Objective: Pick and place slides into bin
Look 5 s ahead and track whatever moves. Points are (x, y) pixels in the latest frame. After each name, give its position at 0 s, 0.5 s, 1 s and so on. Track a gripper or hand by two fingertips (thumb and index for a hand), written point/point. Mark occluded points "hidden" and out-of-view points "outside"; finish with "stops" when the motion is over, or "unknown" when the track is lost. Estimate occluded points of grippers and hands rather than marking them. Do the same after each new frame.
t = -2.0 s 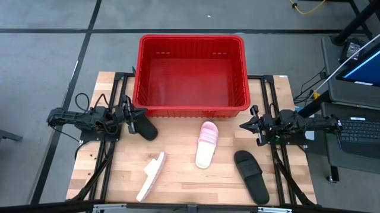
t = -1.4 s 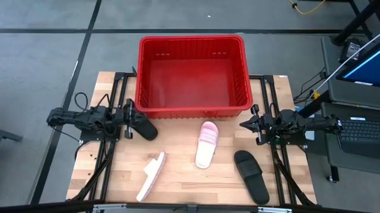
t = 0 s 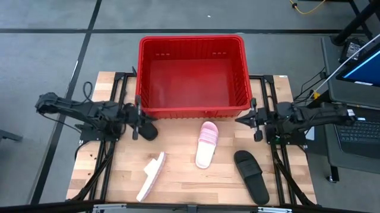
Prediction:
robot's left gripper: (159, 121)/(159, 121) (160, 126)/(160, 126) (160, 124)/(160, 124) (160, 117)/(160, 120) (160, 116)/(160, 120) (160, 116)/(160, 120) (160, 119)/(160, 123) (160, 121)/(160, 124) (160, 124)/(160, 124) (159, 129)/(159, 129) (157, 141)/(157, 141)
robot's right gripper: (235, 121)/(235, 121) (228, 128)/(228, 128) (226, 127)/(226, 127) (226, 127)/(226, 127) (226, 127)/(226, 127) (226, 127)/(226, 126) (226, 127)/(226, 126) (226, 127)/(226, 126) (226, 129)/(226, 128) stops

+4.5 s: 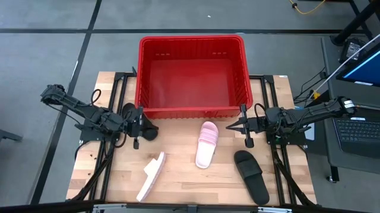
robot's left gripper: (159, 129)/(159, 129) (157, 141)/(157, 141) (158, 152)/(158, 152) (154, 163)/(154, 163) (148, 165)/(148, 165) (146, 168)/(146, 169) (145, 169)/(145, 169) (145, 169)/(145, 169) (152, 160)/(152, 160) (157, 154)/(157, 154) (159, 158)/(159, 158)
robot's right gripper: (226, 128)/(226, 128) (227, 131)/(227, 130) (230, 140)/(230, 139) (222, 146)/(222, 146) (214, 152)/(214, 152) (214, 153)/(214, 152) (215, 153)/(214, 152) (213, 148)/(213, 147) (214, 146)/(214, 146) (211, 146)/(211, 146) (206, 144)/(207, 142)

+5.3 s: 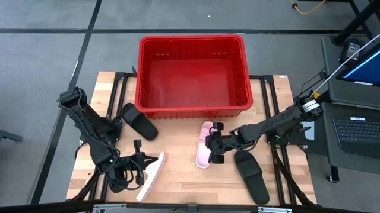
pink slide sandal: (207, 144) (206, 144) (206, 143) (208, 142) (209, 145) (206, 154) (209, 134) (213, 108) (213, 85) (216, 73) (220, 67)
robot's left gripper: (158, 159)/(158, 159) (158, 159)/(158, 159) (158, 158)/(158, 159) (158, 159)/(158, 159) (159, 158)/(159, 158) (167, 156)/(167, 156) (172, 148)/(172, 148) (167, 117)/(167, 117) (171, 90)/(171, 90) (168, 83)/(168, 83) (171, 82)/(171, 82)
robot's right gripper: (206, 146)/(207, 140) (206, 144)/(207, 137) (208, 140)/(209, 133) (210, 138)/(211, 133) (211, 138)/(211, 138) (205, 146)/(205, 146) (206, 128)/(206, 128) (217, 97)/(217, 96) (214, 75)/(214, 75) (221, 59)/(221, 59) (223, 54)/(223, 53)

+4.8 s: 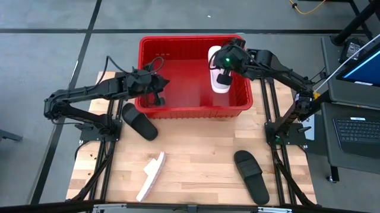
human hand: outside outside (256, 208)/(261, 199) (258, 202)/(260, 191) (256, 200)/(259, 189) (254, 197)/(256, 186) (250, 194)/(253, 183) (247, 192)/(250, 181) stops
robot's right gripper: (222, 57)/(222, 57) (224, 53)/(224, 53) (226, 55)/(226, 55) (227, 56)/(228, 55) (227, 56)/(227, 56) (226, 58)/(226, 58) (225, 63)/(225, 62) (225, 65)/(225, 64) (225, 66)/(225, 66) (226, 68)/(226, 67) (226, 69)/(227, 68)

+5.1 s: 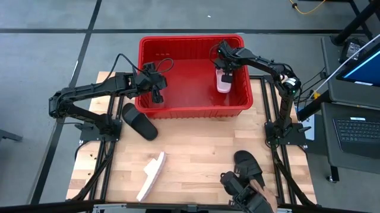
human hand: (247, 191)/(251, 180) (246, 190)/(251, 179) (246, 190)/(251, 178) (246, 191)/(250, 180) (244, 195)/(248, 184) (245, 202)/(251, 192) (244, 205)/(249, 196) outside outside outside outside
robot's left gripper: (165, 79)/(165, 79) (164, 79)/(164, 79) (164, 79)/(164, 79) (164, 79)/(164, 79) (164, 79)/(164, 79) (164, 79)/(164, 80) (163, 80)/(163, 80) (164, 82)/(164, 82) (170, 87)/(170, 87) (171, 103)/(171, 103) (168, 134)/(168, 134)
robot's right gripper: (226, 69)/(227, 68) (226, 71)/(227, 68) (226, 73)/(228, 67) (225, 74)/(226, 67) (223, 72)/(224, 66) (220, 71)/(222, 65) (218, 67)/(220, 61) (222, 66)/(222, 65) (221, 64)/(221, 64) (220, 93)/(220, 93) (214, 122)/(214, 122)

